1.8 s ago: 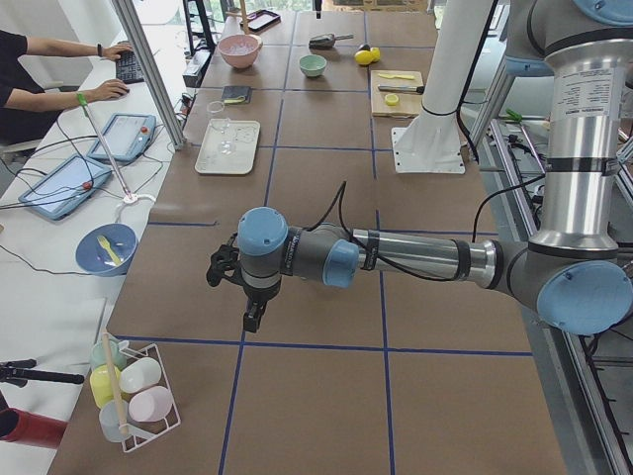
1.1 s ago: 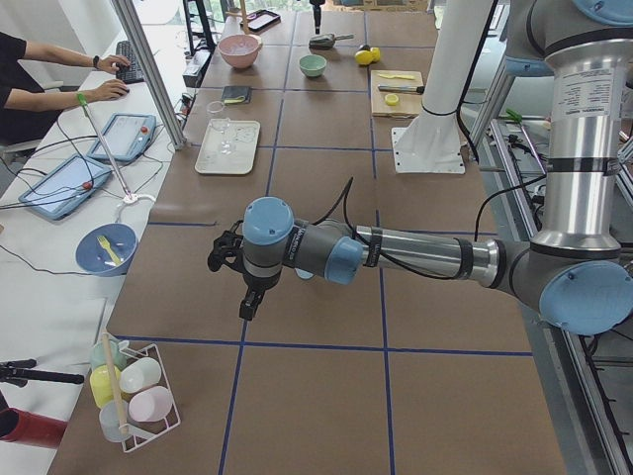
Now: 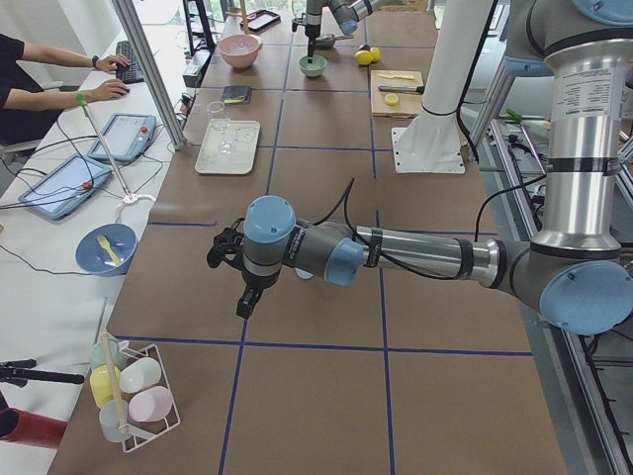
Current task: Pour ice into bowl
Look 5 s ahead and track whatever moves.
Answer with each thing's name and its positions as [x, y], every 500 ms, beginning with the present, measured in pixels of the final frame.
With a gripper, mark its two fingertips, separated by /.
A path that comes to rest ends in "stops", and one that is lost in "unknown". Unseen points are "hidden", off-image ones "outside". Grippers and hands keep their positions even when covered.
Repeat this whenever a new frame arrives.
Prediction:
green bowl: [313, 65] [311, 64] [310, 62] [307, 77] [306, 104] [312, 129] [317, 150] stops
robot's left gripper: [248, 312]/[265, 281] [247, 311]/[265, 280] [247, 311]/[265, 280] [246, 308]/[264, 277] [246, 301]/[264, 272] [245, 295]/[265, 267] [245, 287]/[266, 261] [246, 278]/[267, 253] [265, 274]/[278, 247] [293, 268]/[299, 241] [307, 274]/[311, 246]
robot's right gripper: [310, 66]/[311, 58] [312, 66]/[312, 64] [313, 61]/[313, 61] [304, 72]/[304, 71] [312, 106]/[312, 105] [318, 137]/[318, 137] [320, 145]/[320, 145] [319, 148]/[322, 142] [308, 130]/[314, 121] [305, 120]/[310, 111] [305, 119]/[310, 110]

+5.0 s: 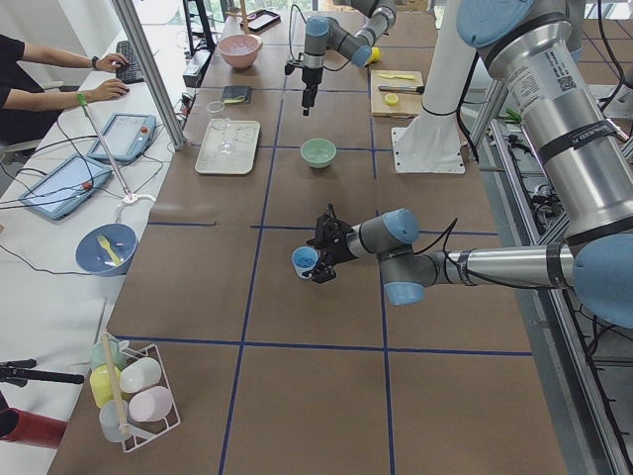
light blue cup: [305, 262] [305, 262] [305, 262] [305, 262] [305, 262] [304, 262] [303, 262] [303, 262] [302, 262] [297, 256] [294, 233]
robot's left gripper: [307, 274]/[311, 246] [318, 270]/[320, 244] [324, 270]/[325, 246] [319, 274]/[319, 251] [318, 277]/[317, 254] [312, 279]/[311, 256] [306, 278]/[305, 255] [301, 280]/[300, 256] [297, 278]/[295, 255] [290, 275]/[289, 258] [285, 242]/[288, 227]
robot's right gripper: [305, 119]/[310, 110] [300, 109]/[305, 101] [291, 87]/[298, 80] [288, 78]/[294, 70] [287, 75]/[294, 68] [289, 73]/[295, 67] stops

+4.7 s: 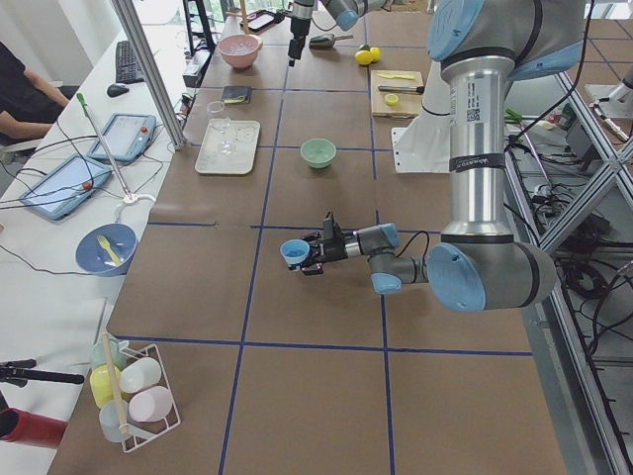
light blue cup: [295, 253] [293, 219] [291, 185] [296, 169] [302, 157] [308, 146] stops
robot's left gripper: [289, 269]/[288, 252] [283, 226]/[288, 212] [281, 192]/[286, 180] [285, 162]/[291, 155] [296, 152]/[302, 148] [298, 148]/[305, 151] [297, 140]/[303, 150] [297, 140]/[303, 154] [298, 142]/[303, 158] [300, 139]/[304, 156] [302, 138]/[307, 155]

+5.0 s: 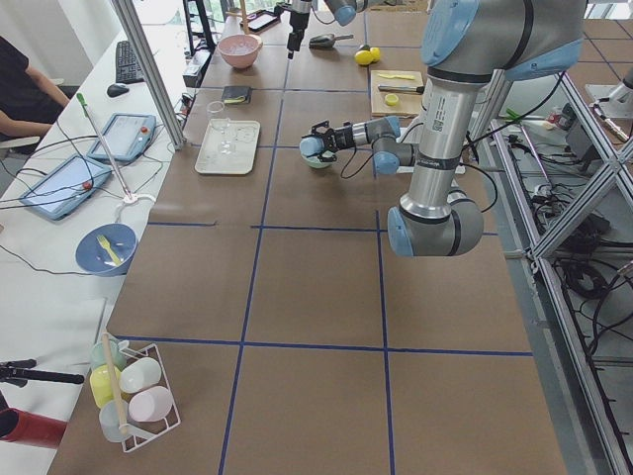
light blue cup: [312, 146] [310, 156] [309, 166] [309, 185] [310, 212] [311, 239] [312, 251] [311, 256] [310, 260] stops
robot's left gripper: [303, 138]/[307, 155] [300, 144]/[305, 157] [298, 164]/[303, 168] [298, 188]/[304, 184] [300, 212]/[304, 200] [304, 253]/[307, 237] [304, 265]/[307, 248] [302, 269]/[304, 252] [302, 272]/[304, 255] stops

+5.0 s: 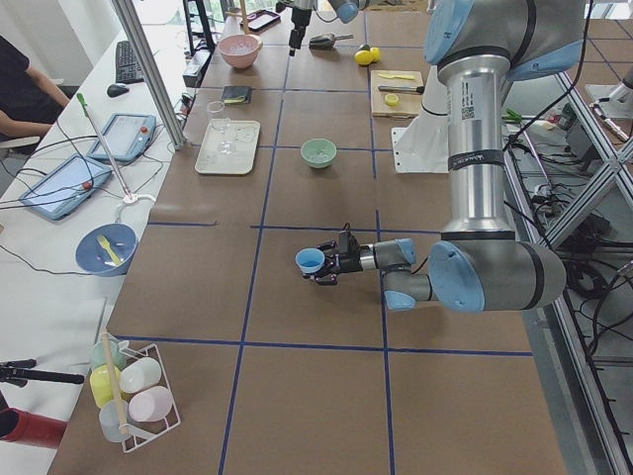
robot's left gripper: [303, 276]/[304, 258] [303, 277]/[305, 260] [304, 278]/[306, 258] [306, 281]/[308, 257] [310, 280]/[313, 257] [315, 281]/[319, 258] [323, 285]/[327, 262] [335, 278]/[340, 254] [345, 283]/[352, 259] [318, 290]/[329, 267] [286, 291]/[301, 269]
robot's right gripper: [292, 60]/[298, 53] [292, 60]/[298, 54] [292, 60]/[298, 54] [292, 60]/[297, 54] [292, 60]/[298, 53] [292, 60]/[298, 53] [293, 59]/[299, 52] [295, 57]/[301, 51] [296, 59]/[302, 52] [303, 68]/[308, 61] [320, 97]/[325, 89]

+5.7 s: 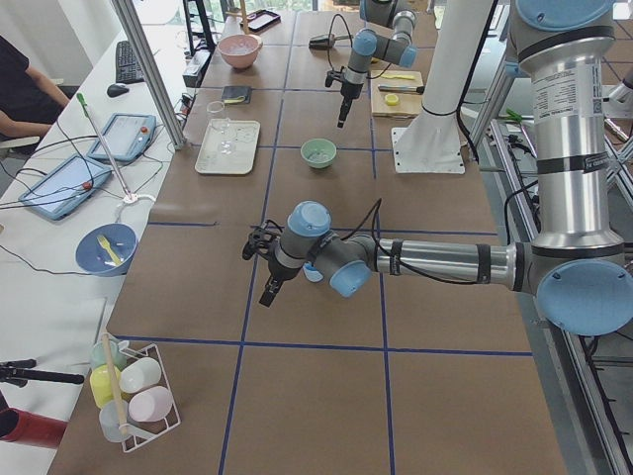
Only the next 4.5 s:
green bowl: [318, 152] [318, 152] [318, 152] [319, 152] [319, 152] [316, 131] [313, 107] [310, 83] [316, 75] [321, 67]
ice cubes: [318, 155] [318, 155] [318, 155] [319, 155] [320, 155] [317, 135] [313, 110] [310, 87] [316, 79] [321, 70]
robot's right gripper: [337, 132]/[340, 122] [324, 140]/[325, 128] [322, 146]/[321, 133] [320, 150]/[320, 140] [320, 149]/[320, 148] [318, 134]/[318, 133] [313, 97]/[313, 96] [314, 68]/[314, 68] [322, 59]/[322, 58] [324, 61]/[324, 61]

